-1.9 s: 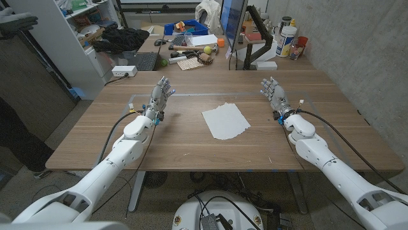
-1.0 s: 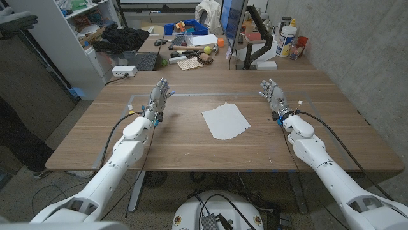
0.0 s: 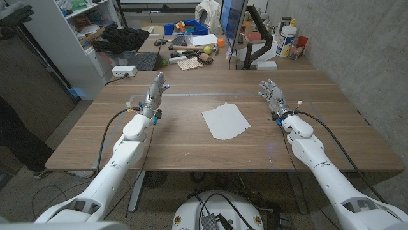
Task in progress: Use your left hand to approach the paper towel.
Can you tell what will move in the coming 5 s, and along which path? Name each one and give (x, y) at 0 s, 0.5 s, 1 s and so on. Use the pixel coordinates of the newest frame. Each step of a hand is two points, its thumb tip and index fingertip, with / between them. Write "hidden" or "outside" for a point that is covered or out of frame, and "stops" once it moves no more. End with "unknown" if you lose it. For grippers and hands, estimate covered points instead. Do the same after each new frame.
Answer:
left robot hand: (170, 86)/(163, 73) (170, 78)/(165, 67) (171, 70)/(168, 61) (171, 62)/(171, 54) (178, 59)/(176, 51) (184, 58)/(180, 49) (187, 60)/(184, 48) (191, 61)/(188, 48) (195, 62)/(193, 48) (199, 63)/(198, 49) (204, 64)/(205, 50)

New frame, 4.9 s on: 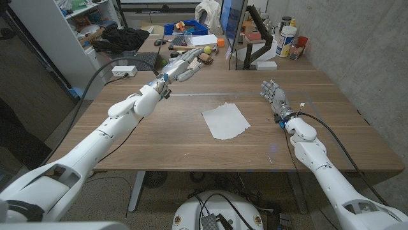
left robot hand: (203, 64)/(203, 49) (208, 66)/(209, 51) (213, 68)/(215, 54) (218, 72)/(220, 57) (221, 75)/(223, 61) (223, 79)/(225, 65) (225, 83)/(227, 70) (227, 88)/(229, 74) (227, 92)/(231, 79) (227, 96)/(231, 84) (227, 99)/(232, 87)

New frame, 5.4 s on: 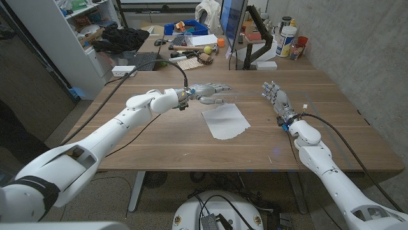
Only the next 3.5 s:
left robot hand: (227, 101)/(232, 88) (228, 103)/(232, 91) (228, 105)/(232, 93) (228, 107)/(232, 94) (228, 108)/(231, 96) (227, 110)/(231, 98) (227, 111)/(231, 100) (226, 113)/(230, 102)

